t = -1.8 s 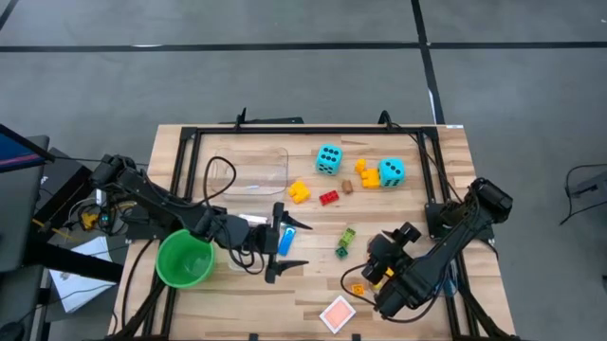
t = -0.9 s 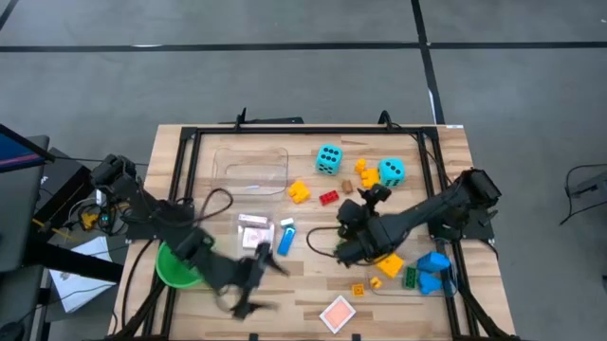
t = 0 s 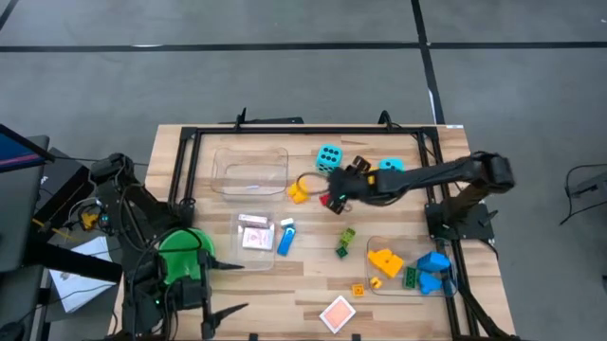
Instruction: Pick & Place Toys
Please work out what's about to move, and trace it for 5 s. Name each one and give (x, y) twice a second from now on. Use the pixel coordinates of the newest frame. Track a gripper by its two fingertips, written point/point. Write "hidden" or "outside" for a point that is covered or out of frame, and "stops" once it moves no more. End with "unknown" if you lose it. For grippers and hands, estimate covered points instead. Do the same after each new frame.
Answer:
robot's left gripper: (245, 268)/(249, 303) (249, 260)/(255, 294) (253, 269)/(254, 305) (254, 270)/(255, 305) (254, 270)/(255, 305) (254, 270)/(255, 305) (254, 270)/(255, 305) (261, 258)/(265, 292) (275, 227)/(284, 257) (282, 198)/(295, 224) (298, 199)/(304, 229)
robot's right gripper: (332, 185)/(338, 175) (328, 190)/(334, 182) (324, 201)/(327, 190) (327, 207)/(327, 195) (326, 204)/(326, 193) (327, 202)/(327, 197) (318, 212)/(318, 207) (322, 235)/(322, 229) (351, 242)/(352, 236) (371, 257)/(373, 252) (392, 267)/(395, 262)

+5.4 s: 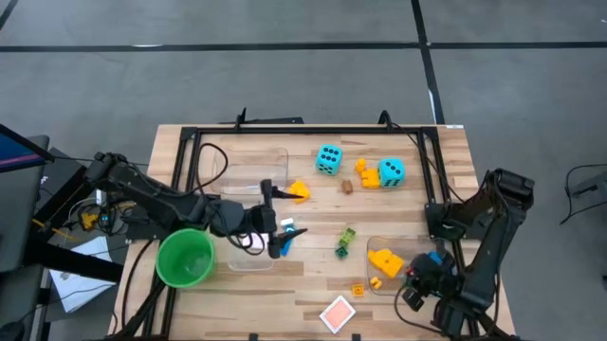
red brick: (414, 275) (418, 278) (413, 288) (414, 290) (414, 290) hidden (414, 290) stops
robot's left gripper: (305, 198)/(308, 229) (307, 200)/(309, 231) (308, 202)/(309, 233) (307, 207)/(307, 238) (300, 230)/(298, 262) (290, 257)/(284, 290) (281, 268)/(276, 299) (280, 272)/(278, 302) (283, 267)/(280, 298) (279, 258)/(275, 290) (274, 249)/(269, 283)
robot's right gripper: (409, 274)/(413, 269) (412, 279)/(417, 272) (412, 271)/(420, 263) (401, 262)/(408, 252) (387, 242)/(394, 230) (367, 232)/(372, 219) (352, 200)/(358, 189) (322, 177)/(325, 166) (337, 118)/(351, 104) (368, 107)/(391, 99) (365, 123)/(388, 117)

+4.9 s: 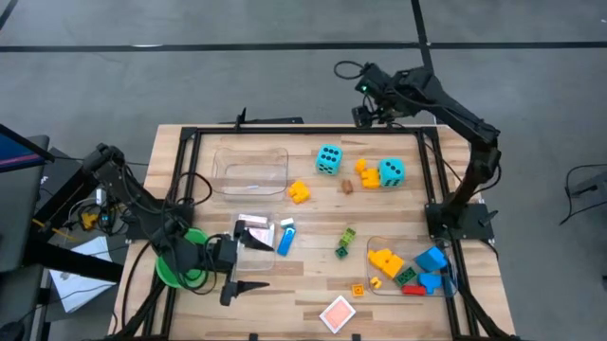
robot's left gripper: (275, 251)/(270, 285) (273, 243)/(269, 276) (281, 224)/(280, 256) stops
robot's right gripper: (366, 120)/(389, 114) (388, 145)/(411, 138) (393, 164)/(413, 163) (383, 169)/(403, 168) (385, 168)/(405, 165) (385, 163)/(406, 162) (383, 163)/(402, 163) (385, 161)/(405, 161) (390, 161)/(410, 162) (389, 162)/(409, 162) (386, 165)/(405, 165)

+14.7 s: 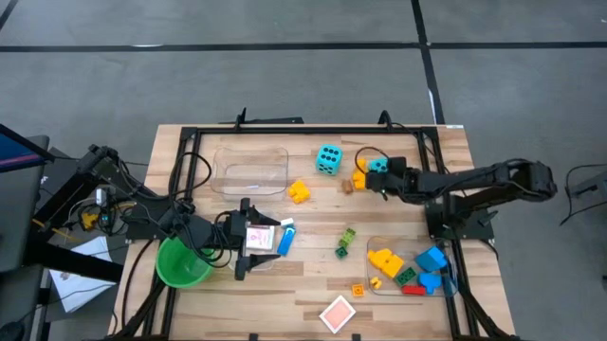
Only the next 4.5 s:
large turquoise die: (379, 171) (379, 171) (369, 179) (351, 183) (322, 181) (282, 169) (263, 172) stops
yellow block: (361, 179) (361, 179) (352, 185) (347, 189) stops
small brown brick: (347, 187) (347, 187) (333, 188) (325, 189) hidden hidden (309, 189) stops
robot's left gripper: (282, 225)/(281, 256) (282, 225)/(281, 256) (282, 225)/(281, 256) (282, 229)/(281, 259) (277, 213)/(283, 241) (246, 191)/(259, 214) (234, 180)/(251, 200) (231, 160)/(252, 172) (254, 162)/(256, 163) (261, 168)/(261, 168)
robot's right gripper: (373, 170)/(394, 168) (373, 171)/(395, 170) (369, 175)/(387, 172) (353, 199)/(363, 185) (321, 187)/(331, 171) (280, 176)/(286, 159) (262, 180)/(264, 160) (261, 183)/(263, 163) stops

